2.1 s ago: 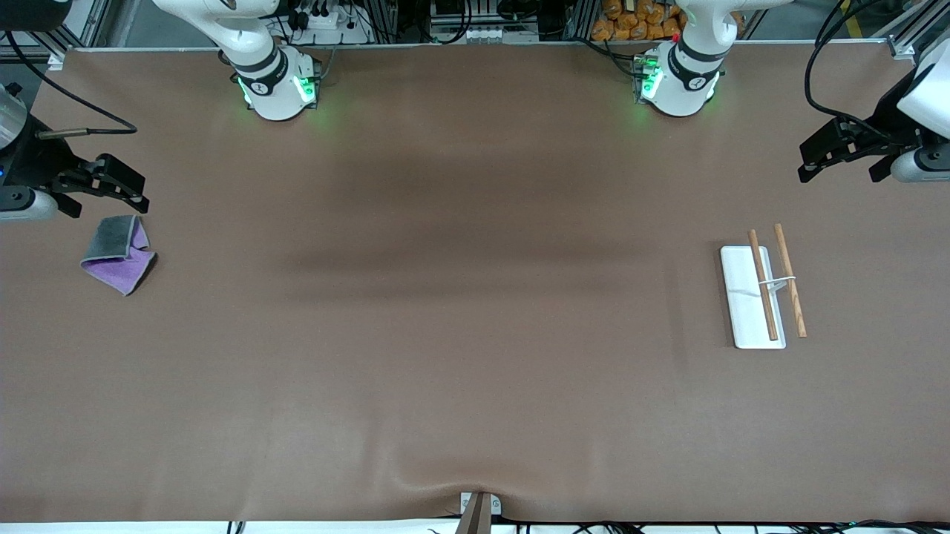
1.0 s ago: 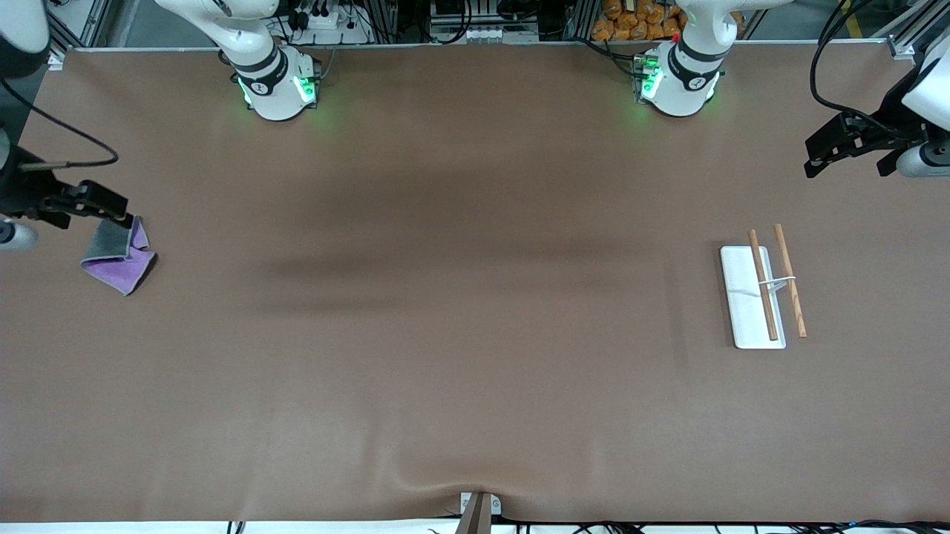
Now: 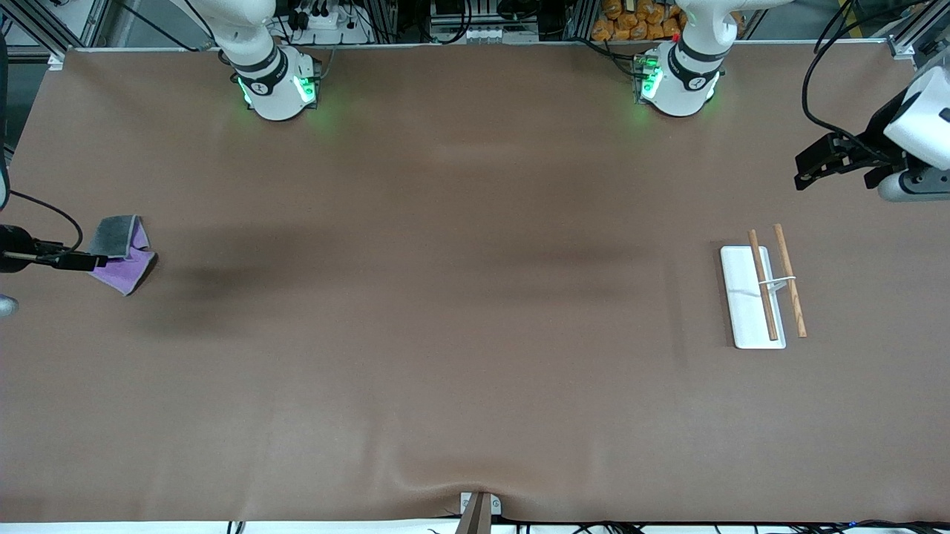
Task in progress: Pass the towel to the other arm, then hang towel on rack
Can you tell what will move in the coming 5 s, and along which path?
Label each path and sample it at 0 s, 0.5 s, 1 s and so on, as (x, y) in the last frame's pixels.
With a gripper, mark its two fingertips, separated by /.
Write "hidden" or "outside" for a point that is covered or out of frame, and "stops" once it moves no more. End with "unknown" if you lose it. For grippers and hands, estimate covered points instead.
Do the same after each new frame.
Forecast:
purple and gray towel: (120, 255) (120, 255) (120, 255) (120, 255) (120, 255) (116, 256) (110, 256) (124, 253) (202, 238) (278, 223) (349, 222)
robot's left gripper: (800, 185)/(864, 182) (795, 190)/(859, 188) (792, 190)/(854, 189) (782, 187)/(844, 187) (780, 187)/(843, 187) (780, 187)/(842, 187) (780, 187)/(843, 187) (780, 187)/(842, 187) (774, 189)/(836, 189) (721, 208)/(778, 201) (671, 228)/(720, 212)
robot's right gripper: (63, 249)/(104, 261) (57, 245)/(94, 256) (62, 254)/(96, 261) (70, 253)/(102, 257) (82, 252)/(107, 255) (99, 253)/(101, 253) (84, 248)/(85, 249) (92, 236)/(93, 236) (153, 218)/(154, 218) (242, 198)/(243, 199) (333, 200)/(334, 201)

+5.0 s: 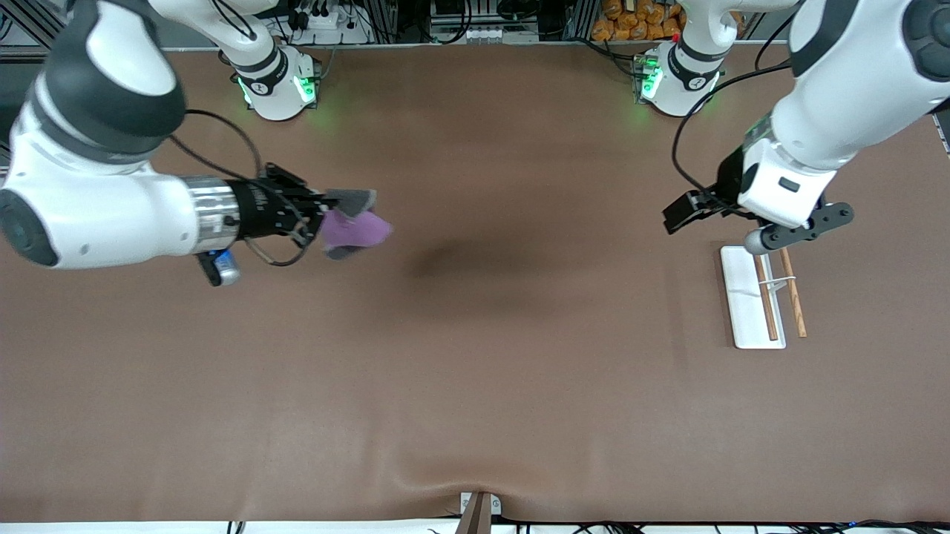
purple and gray towel: (352, 223) (437, 242) (503, 259) (513, 265) (522, 270) (532, 275) (552, 283) (571, 291) (601, 294) (660, 285) (719, 276)
robot's left gripper: (669, 228)/(718, 212) (630, 245)/(671, 218) (593, 254)/(627, 221) (570, 265)/(595, 228) (564, 276)/(583, 243) (556, 283)/(569, 256) (560, 272)/(562, 269) (568, 275)/(569, 274) (616, 274)/(617, 273) (694, 268)/(695, 268) (757, 265)/(758, 265)
robot's right gripper: (337, 201)/(338, 202) (423, 219)/(424, 220) (499, 236)/(499, 238) (534, 248)/(534, 249) (533, 249)/(532, 251) (533, 249)/(532, 251) (532, 250)/(532, 251) (529, 246)/(528, 262) (504, 223)/(499, 277) (438, 208)/(447, 262) (325, 201)/(349, 249)

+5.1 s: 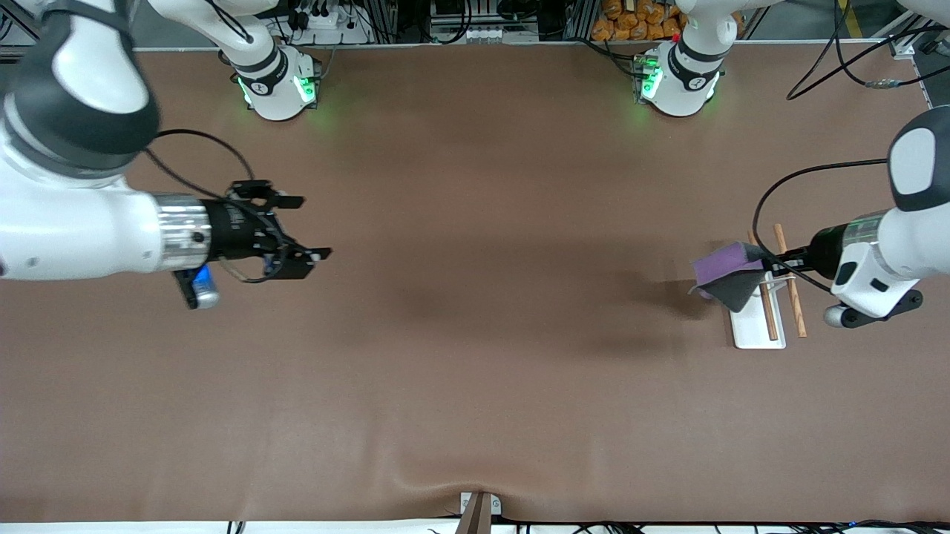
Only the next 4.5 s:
purple and gray towel: (730, 274) (763, 273) (778, 272) (782, 274) (781, 277) (776, 279) stops
robot's left gripper: (765, 265)/(766, 264) (810, 262)/(811, 262) (839, 259)/(841, 259) (854, 262)/(855, 262) (847, 264)/(868, 266) (867, 265)/(907, 269) (863, 247)/(914, 245) (851, 225)/(912, 224) (830, 210)/(894, 211) (812, 198)/(875, 198)
robot's right gripper: (306, 204)/(331, 250) (216, 219)/(255, 249) (119, 237)/(174, 244) (65, 240)/(126, 237) (88, 230)/(146, 226) (93, 222)/(148, 220) (79, 221)/(139, 217) (83, 224)/(144, 218) (88, 225)/(149, 218) (95, 225)/(157, 217)

